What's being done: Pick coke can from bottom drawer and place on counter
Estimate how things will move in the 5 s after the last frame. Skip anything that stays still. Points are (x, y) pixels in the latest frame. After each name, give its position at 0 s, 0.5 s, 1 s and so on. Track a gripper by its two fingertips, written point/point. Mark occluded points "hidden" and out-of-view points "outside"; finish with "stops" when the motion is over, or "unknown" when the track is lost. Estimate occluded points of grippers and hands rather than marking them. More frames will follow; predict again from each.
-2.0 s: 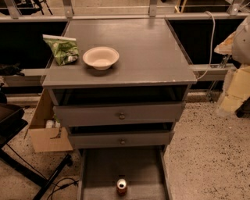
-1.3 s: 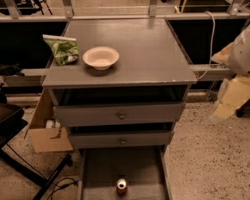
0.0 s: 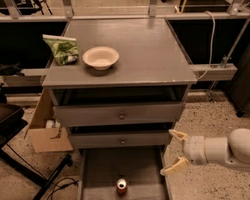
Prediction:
robot gripper with tan fingers: (169, 131)/(161, 173) (165, 134)/(156, 174) (159, 135)/(152, 173) (147, 144)/(144, 181) (140, 152)/(139, 188) (136, 157)/(136, 193) (131, 161)/(131, 195) (125, 168)/(127, 198) (120, 175)/(121, 197) (118, 180)/(118, 196) (119, 182)/(119, 197)

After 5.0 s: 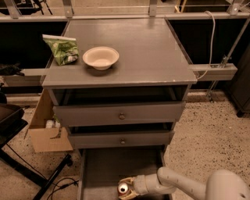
red coke can: (123, 190) (133, 189) (136, 193) (145, 173) (153, 139) (154, 136) (155, 130) (158, 96) (159, 45) (153, 27) (153, 21)
robot gripper with tan fingers: (119, 182)/(119, 197) (129, 178)/(128, 196) (132, 180)/(132, 198) (140, 158)/(138, 180) (150, 124)/(144, 141) (150, 122)/(144, 138) (151, 115)/(145, 131) (154, 81)/(148, 95) (154, 31)/(148, 39) (147, 14)/(143, 21) (147, 9)/(143, 15)

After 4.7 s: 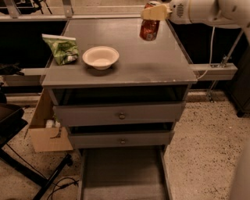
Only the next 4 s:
red coke can: (151, 21) (154, 21) (158, 20) (161, 22) (163, 29) (165, 35) (166, 37) stops
robot gripper with tan fingers: (145, 9)/(141, 14) (148, 9)/(145, 15) (151, 10)/(148, 15) (154, 13)/(152, 17) (157, 19)/(154, 24) (159, 25)/(157, 30) (161, 27)/(158, 32) (160, 26)/(158, 33) (159, 23)/(154, 35)

